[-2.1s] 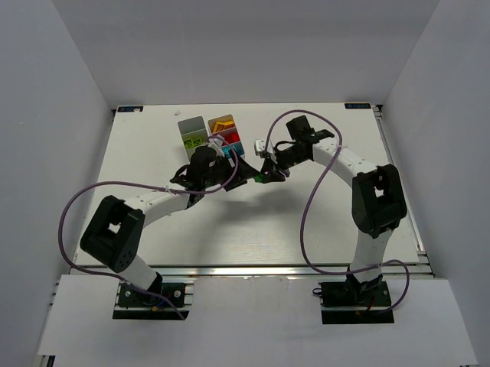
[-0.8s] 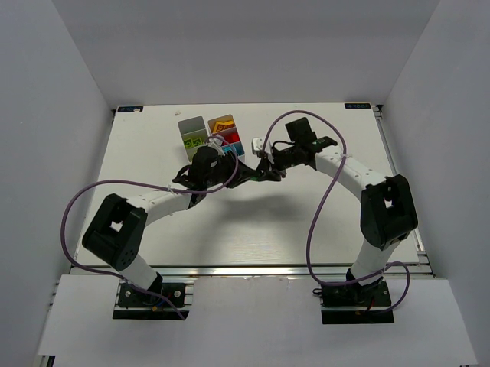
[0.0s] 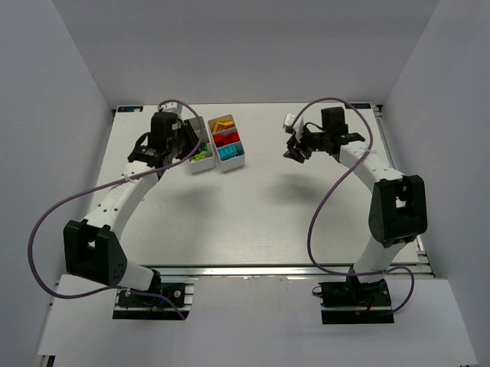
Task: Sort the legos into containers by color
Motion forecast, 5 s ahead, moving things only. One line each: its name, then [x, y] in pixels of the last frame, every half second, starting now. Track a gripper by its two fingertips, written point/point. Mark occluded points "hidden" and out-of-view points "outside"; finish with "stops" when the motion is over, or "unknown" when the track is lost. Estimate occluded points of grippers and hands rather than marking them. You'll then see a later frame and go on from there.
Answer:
green lego brick: [202, 147] hidden [183, 123] [186, 127] [187, 130] stops
green lego brick: hidden hidden hidden hidden hidden [301, 144] [301, 144] [301, 149] [302, 161] [302, 170] [301, 170]
robot's left gripper: [197, 147]/[203, 145] [164, 126]/[171, 125] [174, 125]/[180, 123] [180, 125]/[186, 123] [175, 124]/[189, 118] [162, 136]/[183, 127] [154, 168]/[172, 154] [162, 171]/[179, 157] [168, 176]/[184, 162] [171, 181]/[186, 168] [171, 187]/[185, 174]
robot's right gripper: [282, 156]/[285, 145] [282, 159]/[282, 157] [284, 158]/[285, 156] [287, 157]/[288, 155] [286, 163]/[291, 149] [306, 120]/[306, 120] [303, 133]/[304, 133] [301, 141]/[301, 141] [302, 167]/[302, 166] [302, 168]/[304, 149] [307, 173]/[302, 154]

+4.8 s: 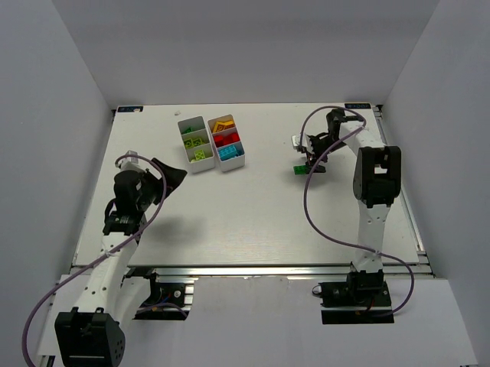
green lego brick: [302, 170] [301, 171] [298, 174] [289, 182] [273, 179] [266, 177] [237, 157] [190, 126] [185, 124] [191, 125] [194, 124]
robot's left gripper: [170, 184]/[185, 171] [172, 187]/[186, 174] [205, 189]/[218, 178] [240, 187]/[254, 178] [256, 184]/[266, 177] [265, 181]/[267, 179] [246, 161]/[248, 160] [182, 118]/[184, 115] [186, 128]/[188, 125] [192, 127]/[193, 124] [193, 124]/[195, 120]
robot's right gripper: [306, 173]/[302, 154] [308, 176]/[303, 160] [306, 177]/[305, 171] [292, 185]/[291, 178] [274, 183]/[273, 176] [267, 182]/[266, 175] [268, 180]/[270, 158] [275, 161]/[275, 161] stops

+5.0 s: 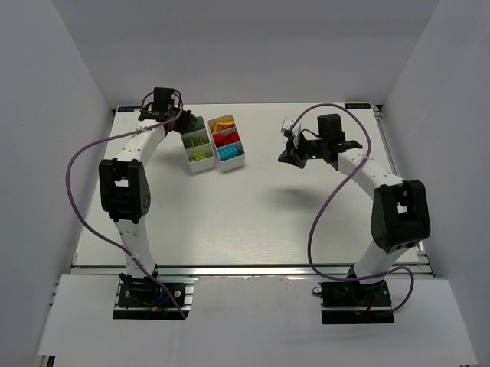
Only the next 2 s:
robot's left gripper: [193, 124]/[195, 120] [193, 126]/[196, 117] [180, 141]/[193, 123] [174, 147]/[191, 136] [171, 147]/[190, 139]
robot's right gripper: [278, 159]/[278, 159] [278, 160]/[278, 160] [284, 161]/[293, 144] [293, 138]/[306, 124] [309, 135]/[328, 125]

